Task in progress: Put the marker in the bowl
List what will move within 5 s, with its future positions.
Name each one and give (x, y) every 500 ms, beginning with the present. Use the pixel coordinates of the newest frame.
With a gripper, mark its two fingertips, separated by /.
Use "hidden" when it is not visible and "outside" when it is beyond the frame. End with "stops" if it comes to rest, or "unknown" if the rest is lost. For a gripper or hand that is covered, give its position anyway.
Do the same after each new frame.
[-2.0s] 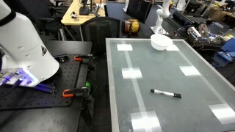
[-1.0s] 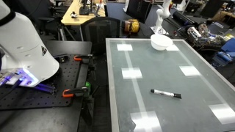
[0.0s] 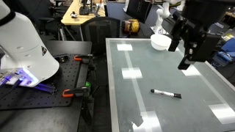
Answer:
black and white marker: (166, 94) (166, 94) (166, 94) (166, 94) (166, 94) (166, 93) (166, 93) (166, 92) (168, 91) (178, 82) (182, 63)
gripper: (183, 69)/(172, 52) (179, 75)/(169, 58) (179, 77)/(169, 60) (175, 85)/(167, 68) (170, 90)/(164, 74) (169, 94)/(162, 78) (166, 98)/(161, 82) (164, 97)/(162, 89) (165, 94)/(164, 91) (175, 86)/(174, 83) (187, 66)/(184, 64)

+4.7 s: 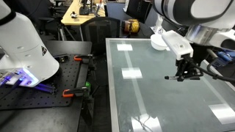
black and white marker: (182, 78) (182, 56) (179, 36) (171, 25) (168, 24) (165, 28) (164, 33) (162, 37) (163, 40) stops
gripper: (180, 80)/(178, 77) (188, 58)/(185, 56) (180, 37)/(177, 36) (173, 24)/(171, 23) (171, 24)/(168, 23) (168, 29)/(165, 28) (165, 34)/(163, 33) (165, 38)/(161, 36) (170, 38)/(160, 34) (175, 36)/(162, 30) (174, 35)/(160, 28)

